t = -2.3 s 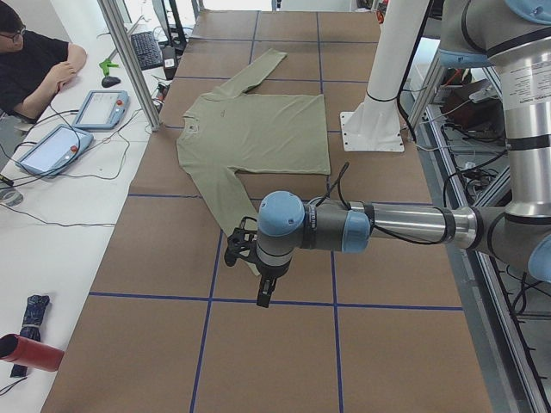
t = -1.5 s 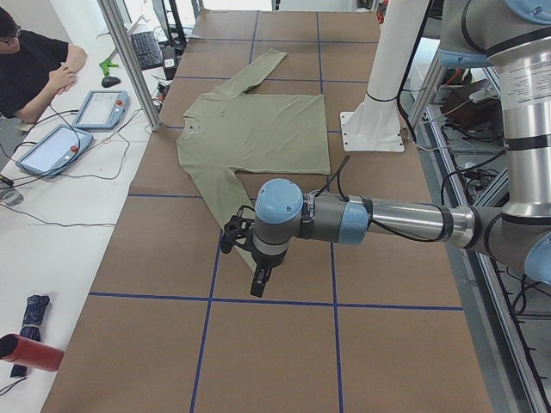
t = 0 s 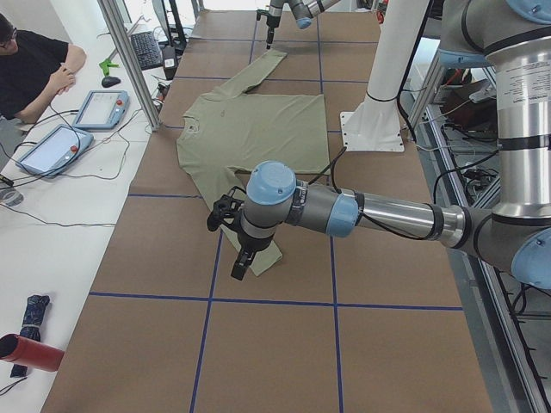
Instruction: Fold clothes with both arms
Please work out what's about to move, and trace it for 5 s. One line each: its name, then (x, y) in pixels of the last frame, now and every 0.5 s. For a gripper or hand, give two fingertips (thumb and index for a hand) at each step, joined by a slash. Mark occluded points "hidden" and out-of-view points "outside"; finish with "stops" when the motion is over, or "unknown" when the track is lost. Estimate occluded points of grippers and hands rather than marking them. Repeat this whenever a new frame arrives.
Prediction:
robot's right gripper: (269, 50)/(269, 44) (270, 52)/(271, 46) (270, 53)/(270, 49) (270, 52)/(270, 50) (270, 50)/(270, 50) (268, 44)/(268, 43) (259, 31)/(259, 31) (241, 23)/(241, 23) (221, 51)/(221, 51) (215, 96)/(215, 96) (219, 114)/(219, 114)

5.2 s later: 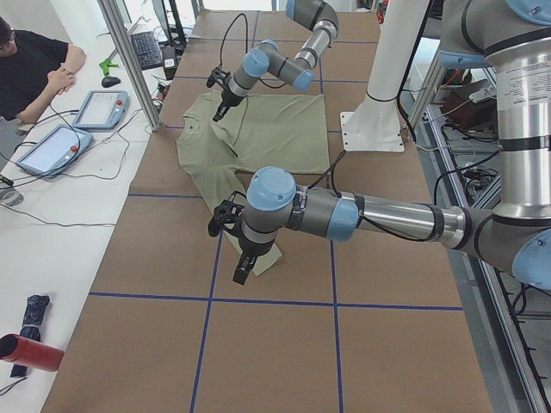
human hand on the left: (66, 69)/(74, 75) (66, 69)/(74, 75) (66, 69)/(74, 75) (66, 69)/(74, 75) (66, 69)/(74, 74) (66, 69)/(73, 74) (61, 68)/(69, 72) (52, 65)/(60, 68) (43, 63)/(52, 65) stops
human hand on the right: (58, 90)/(62, 94) (58, 90)/(62, 94) (58, 90)/(62, 94) (58, 90)/(62, 94) (58, 90)/(62, 94) outside outside outside (28, 52)/(23, 43) stops
robot's left gripper: (241, 279)/(255, 250) (240, 276)/(255, 247) (210, 255)/(228, 229) (216, 259)/(230, 232) (237, 272)/(244, 245) (254, 282)/(257, 259) (259, 279)/(262, 258) (256, 277)/(259, 258) (257, 278)/(260, 260) stops
robot's right gripper: (216, 118)/(216, 118) (210, 123)/(216, 114) (205, 110)/(214, 98) (212, 71)/(215, 59) (226, 41)/(224, 32) (229, 36)/(226, 28) stops

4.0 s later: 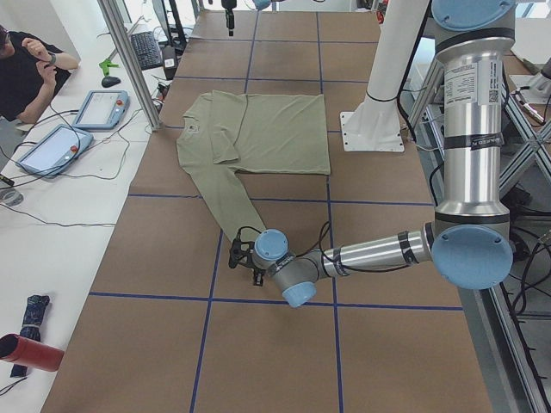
olive green long-sleeve shirt: (245, 152) (245, 152) (245, 152) (245, 152) (245, 152) (245, 150) (247, 145) (248, 140) (249, 138) stops
human hand on the left: (43, 63)/(52, 65) (43, 63)/(52, 65) (43, 63)/(52, 65) (42, 64)/(50, 63) (41, 66)/(46, 60) (47, 72)/(53, 68) stops
human hand on the right: (28, 52)/(23, 43) (28, 52)/(23, 43) (28, 52)/(22, 44) (30, 61)/(28, 59) (35, 78)/(39, 87) (35, 84)/(40, 96) stops
robot's left gripper: (257, 278)/(260, 260) (258, 279)/(261, 261) (259, 277)/(261, 263) (259, 276)/(261, 264) (259, 266)/(260, 265) (258, 232)/(258, 231) (242, 167)/(242, 167) (232, 119)/(232, 118) (223, 85)/(223, 85) (228, 81)/(228, 80) (231, 87)/(230, 85)
robot's right gripper: (232, 37)/(229, 29) (232, 37)/(230, 29) (233, 37)/(231, 29) (233, 37)/(231, 29) (233, 37)/(231, 29) (236, 35)/(234, 27) (244, 20)/(242, 12) (251, 14)/(247, 6) stops

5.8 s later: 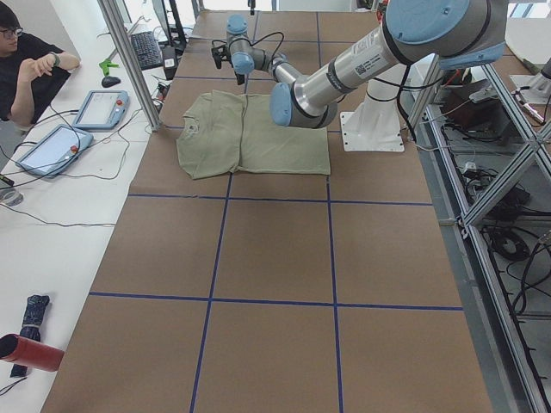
human hand on the left: (38, 65)/(45, 64) (47, 47)/(55, 50) (50, 40)/(59, 45) (50, 40)/(59, 46) (50, 40)/(60, 46) outside outside outside outside outside outside
human hand on the right: (36, 65)/(40, 75) (36, 34)/(33, 29) (35, 22)/(29, 11) (33, 22)/(27, 11) (21, 28)/(15, 19) (19, 28)/(12, 20) (25, 23)/(19, 14) (32, 18)/(26, 8) (27, 22)/(22, 12) (21, 29)/(16, 18) (14, 35)/(10, 25)
robot's left gripper: (239, 85)/(233, 69) (250, 94)/(247, 78) (261, 112)/(260, 94) (278, 131)/(279, 112) (306, 157)/(304, 138) (321, 169)/(317, 154) (327, 174)/(324, 162) (329, 175)/(326, 164) (328, 171)/(327, 169) (327, 169)/(327, 168) (328, 161)/(328, 160)
robot's right gripper: (253, 15)/(250, 7) (254, 20)/(252, 13) (266, 39)/(266, 32) (289, 63)/(290, 58) (302, 71)/(305, 66) (305, 73)/(308, 68) (306, 73)/(308, 68) (306, 73)/(308, 68) (306, 74)/(309, 69) (307, 74)/(310, 69) (306, 79)/(311, 75)

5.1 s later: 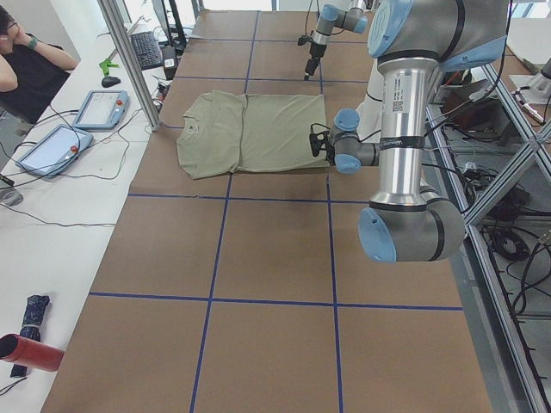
olive green long-sleeve shirt: (251, 133) (250, 133) (250, 133) (250, 132) (250, 132) (251, 131) (262, 127) (259, 128) (250, 132) (246, 133) (244, 134)
robot's left gripper: (328, 158)/(328, 157) (328, 150)/(328, 149) (328, 148)/(327, 148) (327, 148)/(327, 147) (327, 148)/(327, 147) (329, 144)/(329, 143) (345, 112)/(345, 111) (315, 114)/(315, 114) (267, 117)/(267, 116) (232, 135)/(232, 135) (215, 158)/(215, 157)
robot's right gripper: (306, 81)/(311, 76) (313, 93)/(317, 89) (316, 98)/(319, 94) (316, 99)/(319, 94) (320, 99)/(320, 99) (324, 92)/(324, 91) (327, 65)/(328, 65) (304, 62)/(304, 62) (266, 65)/(266, 64) (241, 78)/(241, 78) (224, 90)/(224, 89)

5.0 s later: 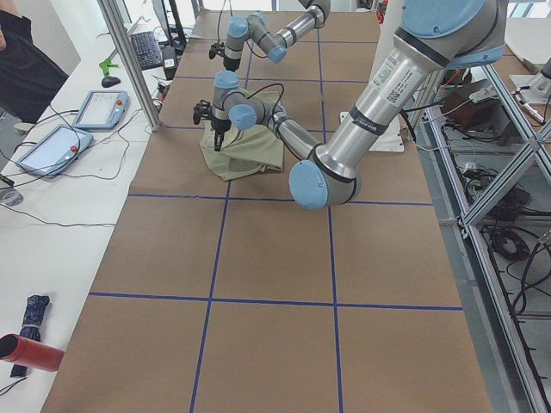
olive green long-sleeve shirt: (244, 134) (242, 135) (241, 135) (241, 135) (241, 135) (241, 135) (241, 135) (241, 136) (236, 142) (231, 148) (227, 153)
robot's left gripper: (215, 156)/(216, 156) (214, 164)/(214, 164) (214, 164)/(215, 163) (219, 163)/(221, 153) (255, 164)/(258, 146) (274, 169)/(275, 153) (275, 169)/(276, 156) (275, 164)/(275, 163) (268, 172)/(268, 172) (226, 195)/(227, 194) (185, 196)/(185, 195)
robot's right gripper: (224, 90)/(225, 89) (220, 89)/(220, 88) (222, 91)/(222, 91) (221, 92)/(225, 84) (226, 86)/(229, 76) stops

